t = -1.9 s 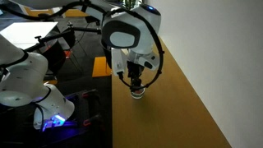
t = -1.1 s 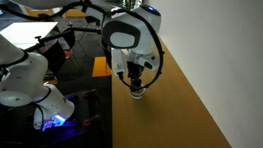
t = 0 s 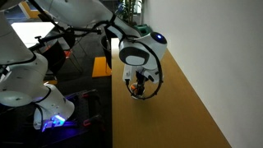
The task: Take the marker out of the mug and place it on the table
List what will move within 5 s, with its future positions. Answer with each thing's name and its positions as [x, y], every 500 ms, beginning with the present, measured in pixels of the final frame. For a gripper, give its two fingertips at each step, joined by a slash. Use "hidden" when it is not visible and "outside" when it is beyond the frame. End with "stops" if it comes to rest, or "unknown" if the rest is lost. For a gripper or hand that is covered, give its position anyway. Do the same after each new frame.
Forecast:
gripper: [138, 94]/[138, 82] [139, 94]/[139, 83] [140, 95]/[140, 83] [136, 93]/[138, 82] [134, 92]/[137, 82] [134, 94]/[137, 84] [136, 92]/[138, 83] [137, 91]/[138, 85] [137, 91]/[138, 86] [136, 92]/[137, 87] [134, 91]/[135, 87]

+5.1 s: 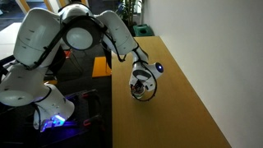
orange marker: [136, 90] [136, 90] [137, 86] [137, 80] [138, 81] [142, 81] [144, 77] [144, 73] [144, 74] [145, 75] [145, 76]
gripper: [134, 90]/[134, 88] [134, 90]/[134, 88] [134, 85]/[134, 83] [134, 80]/[134, 78] [135, 81]/[135, 80] [140, 82]/[139, 81] [141, 79]/[140, 78] [141, 73]/[140, 72] [143, 72]/[142, 71] [143, 74]/[143, 73] [144, 74]/[142, 72]

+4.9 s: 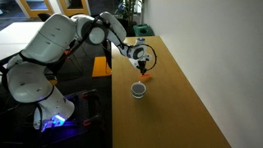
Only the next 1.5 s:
gripper: [143, 75]/[142, 73] [142, 70]/[139, 66] [139, 63]/[137, 58] [141, 61]/[139, 55]

